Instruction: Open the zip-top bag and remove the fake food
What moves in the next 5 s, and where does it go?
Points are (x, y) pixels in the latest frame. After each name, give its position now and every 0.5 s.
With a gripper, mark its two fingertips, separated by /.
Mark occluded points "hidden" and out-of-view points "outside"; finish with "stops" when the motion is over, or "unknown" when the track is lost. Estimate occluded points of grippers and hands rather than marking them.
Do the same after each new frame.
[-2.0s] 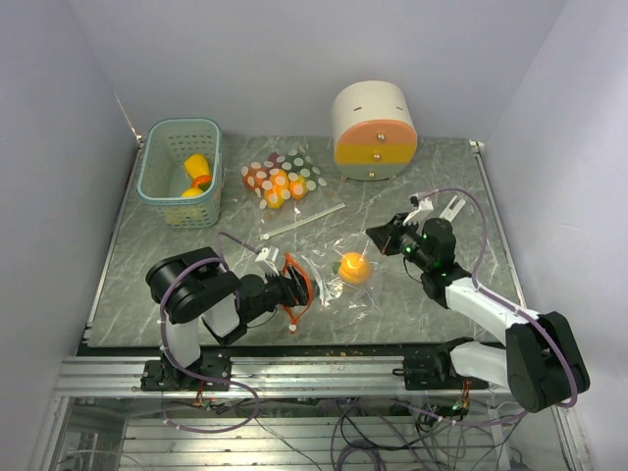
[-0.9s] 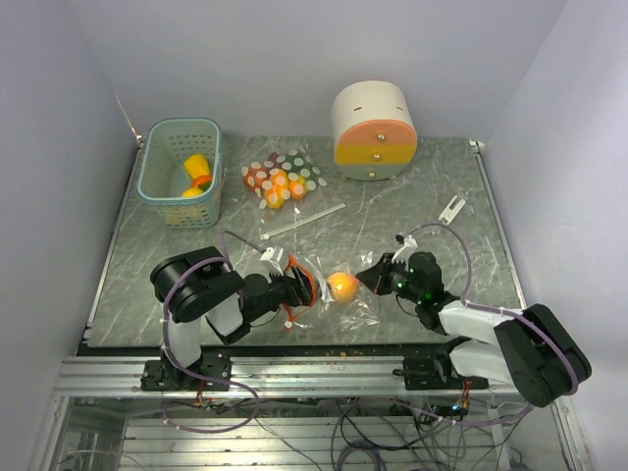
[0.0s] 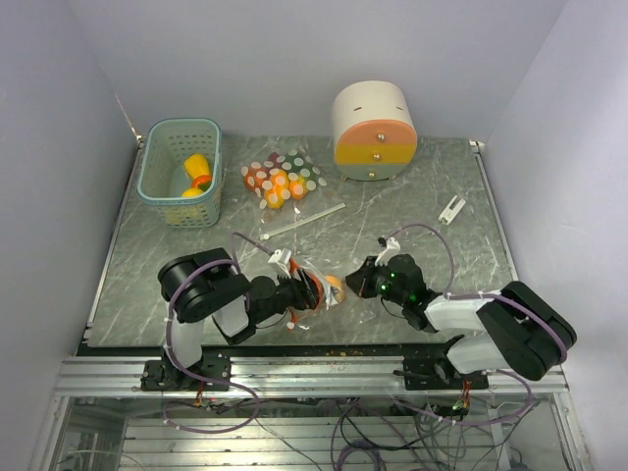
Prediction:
yellow toy bell pepper: (331, 289) (316, 293) (279, 243) (210, 182) hidden (192, 172) hidden (177, 185) stops
clear bag with orange zipper: (327, 291) (332, 289) (338, 279) (339, 276) (339, 274) (339, 273) (339, 268) (371, 238) (409, 228) (412, 234) (412, 234)
robot's left gripper: (321, 291)/(335, 293) (309, 292)/(323, 295) (280, 241)/(301, 244) (188, 194)/(220, 182) (152, 177)/(179, 160) (156, 172)/(184, 154) (162, 175)/(190, 158) (228, 198)/(260, 192) (243, 212)/(274, 209) (232, 217)/(260, 210) (253, 222)/(275, 216)
robot's right gripper: (342, 279)/(343, 279) (366, 259)/(367, 259) (380, 256)/(381, 256) (376, 259)/(377, 260) (378, 260)/(379, 260) (375, 263)/(376, 264) (374, 262)/(375, 262) (407, 226)/(408, 226) (454, 223)/(465, 232) (444, 219)/(470, 235) (431, 225)/(455, 237)

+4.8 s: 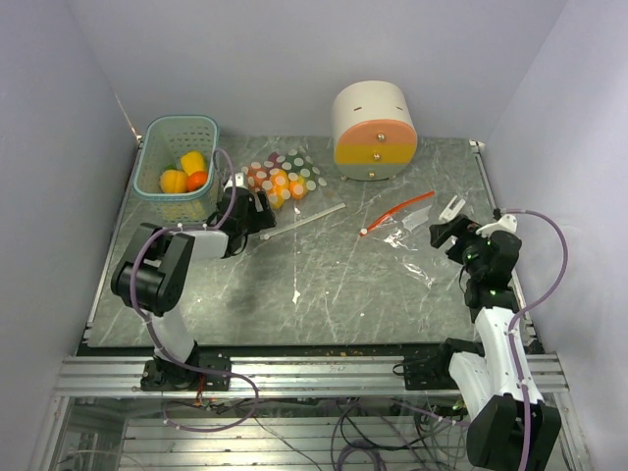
polka-dot zip bag of toy fruit: (289, 189) (291, 192) (301, 202) (318, 218) (326, 225) stops
robot's left gripper: (247, 223)/(272, 217) (272, 219)/(273, 219) (300, 221)/(300, 221) (320, 237)/(320, 237) (324, 238)/(324, 238) (321, 239)/(321, 239) (319, 237)/(319, 237) (320, 240)/(320, 240) (321, 240)/(321, 240) (326, 243)/(326, 243) (328, 243)/(328, 243)
robot's right gripper: (432, 226)/(457, 238) (428, 228)/(451, 239) (410, 236)/(423, 241) (372, 256)/(376, 257) (341, 269)/(346, 270) (321, 261)/(326, 259) (318, 259)/(323, 258) (316, 261)/(321, 258) (317, 261)/(318, 260) (318, 260)/(320, 258) (319, 259)/(322, 256)

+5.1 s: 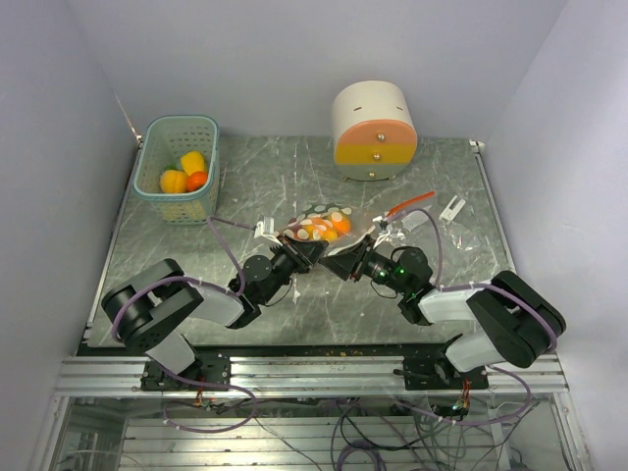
polka-dot zip bag of toy fruit: (327, 229) (328, 229) (329, 228) (332, 232) (338, 232) (336, 228) (335, 223) (344, 229) (345, 236) (346, 244) (332, 240)
robot's left gripper: (328, 243)/(328, 243) (328, 243)/(328, 243) (338, 246)/(338, 246) (340, 258)/(346, 257) (342, 276)/(350, 273) (345, 274)/(352, 274) (334, 252)/(352, 261) (319, 251)/(349, 270) (345, 244)/(368, 263) (359, 245)/(359, 245) (326, 224)/(326, 224)
robot's right gripper: (320, 258)/(324, 255) (323, 257)/(324, 256) (341, 247)/(342, 247) (349, 256)/(349, 255) (350, 252)/(351, 251) (353, 245)/(355, 245) (359, 233)/(360, 233) (364, 227)/(365, 227) (358, 232)/(359, 232) (361, 234)/(362, 233) (367, 236)/(380, 228)

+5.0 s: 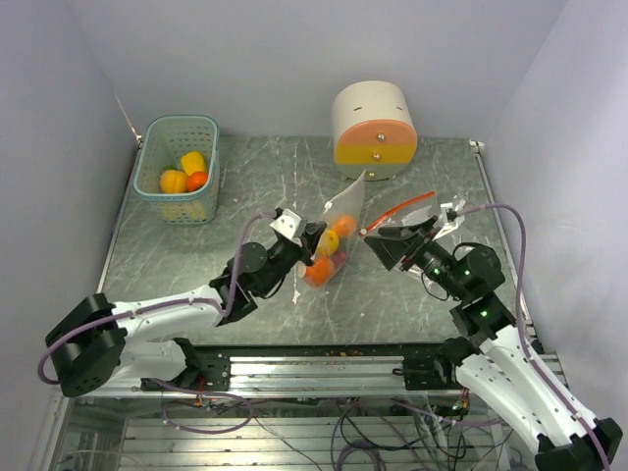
polka-dot zip bag of toy fruit: (333, 239) (327, 264) (325, 281) (325, 281) (325, 281) (324, 280) (323, 279) (324, 280) (324, 280) (321, 279) (311, 281)
robot's left gripper: (326, 224)/(326, 224) (331, 251)/(331, 251) (333, 267)/(333, 267) (331, 263)/(333, 268) (330, 243)/(337, 265) (339, 249)/(340, 253) (340, 249)/(340, 249) (341, 253)/(341, 253) (342, 254)/(342, 254) (339, 252)/(339, 252) (321, 244)/(321, 244)
robot's right gripper: (366, 236)/(379, 228) (356, 249)/(373, 227) (345, 252)/(351, 233) (344, 249)/(345, 248) (344, 248)/(345, 246) (344, 248)/(345, 247) (343, 255)/(345, 241) (341, 251)/(342, 238) (338, 253)/(338, 246) (338, 246)/(338, 243) (342, 244)/(342, 242)

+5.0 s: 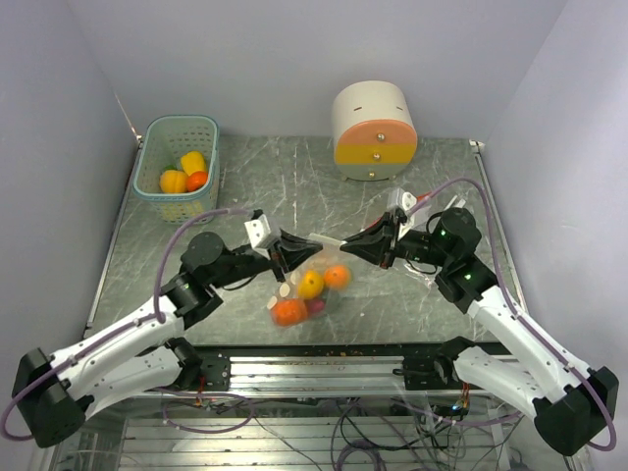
polka-dot zip bag of toy fruit: (311, 281) (287, 262) (291, 261) (300, 250) (312, 254) (314, 262) (314, 272) (314, 271) (313, 271) (314, 270) (318, 268)
robot's left gripper: (320, 244)/(320, 244) (271, 222)/(271, 222) (256, 225)/(256, 225) (285, 221)/(285, 221) (295, 229)/(295, 229) (305, 238)/(305, 238) (320, 252)/(320, 252) (319, 253)/(319, 253) (315, 251)/(315, 251) (315, 251)/(315, 251) (311, 247)/(313, 249)
robot's right gripper: (342, 244)/(343, 242) (353, 232)/(354, 230) (357, 226)/(359, 225) (356, 230)/(358, 229) (356, 227)/(371, 218) (355, 237)/(368, 238) (337, 229)/(340, 244) (330, 235)/(329, 236) (331, 233)/(330, 237) (320, 240)/(317, 251) (317, 245)/(317, 246)

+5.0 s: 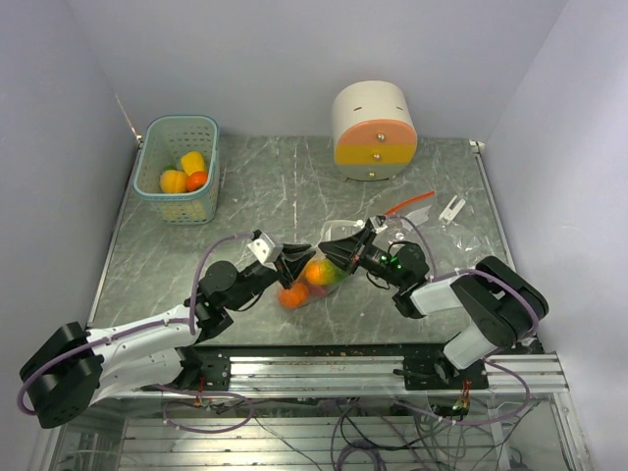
polka-dot zip bag of toy fruit: (318, 268) (330, 233) (373, 231) (368, 245) (363, 260) (360, 262) (357, 265) (354, 266) (354, 267) (353, 271) (355, 273)
robot's left gripper: (310, 246)/(314, 250) (274, 229)/(293, 244) (282, 234)/(300, 247) (288, 237)/(309, 251) (306, 236)/(329, 246) (313, 234)/(336, 243) (311, 243)/(335, 249) (311, 251)/(333, 257) (312, 249)/(321, 252) (319, 255)/(322, 256) (309, 261)/(312, 262)
robot's right gripper: (317, 245)/(317, 246) (338, 205)/(338, 206) (362, 208)/(363, 207) (336, 267)/(337, 266) (337, 271)/(338, 270) (335, 272)/(336, 271) (345, 263)/(346, 262) (354, 252)/(387, 247) (385, 257)/(406, 264) (381, 258)/(382, 258) (386, 250)/(387, 251)

